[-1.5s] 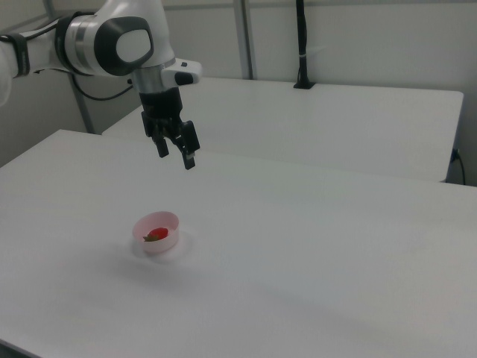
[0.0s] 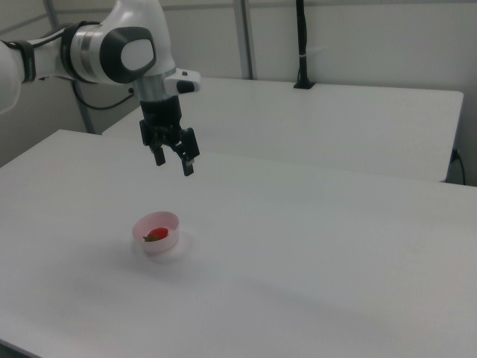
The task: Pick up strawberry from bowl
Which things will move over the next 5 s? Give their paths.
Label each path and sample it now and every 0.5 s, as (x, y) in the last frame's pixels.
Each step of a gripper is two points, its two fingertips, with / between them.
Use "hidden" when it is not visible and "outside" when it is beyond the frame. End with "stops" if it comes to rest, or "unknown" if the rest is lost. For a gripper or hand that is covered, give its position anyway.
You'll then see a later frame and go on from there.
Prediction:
black robot gripper: (161, 164)/(189, 175) (151, 188)/(178, 196) (142, 210)/(168, 215) (144, 221)/(167, 223) (146, 232)/(166, 231) (148, 231)/(167, 231) (149, 229)/(167, 231) (149, 230)/(167, 232) (148, 233)/(165, 235) stops

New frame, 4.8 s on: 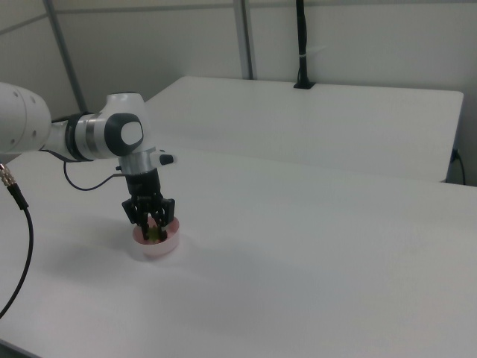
red strawberry: (154, 234) (157, 234) (159, 233) (159, 232) (157, 232) (158, 230) (159, 228) (174, 218) (191, 207) (217, 248) (244, 307)
black robot gripper: (146, 239)/(162, 240) (147, 233)/(166, 235) (147, 228)/(170, 230) (146, 226)/(171, 228) (143, 229)/(168, 230) (147, 230)/(168, 231) (151, 232)/(167, 232) (166, 223)/(181, 223) (182, 212)/(197, 212) (201, 221)/(220, 222) (218, 238)/(243, 241)

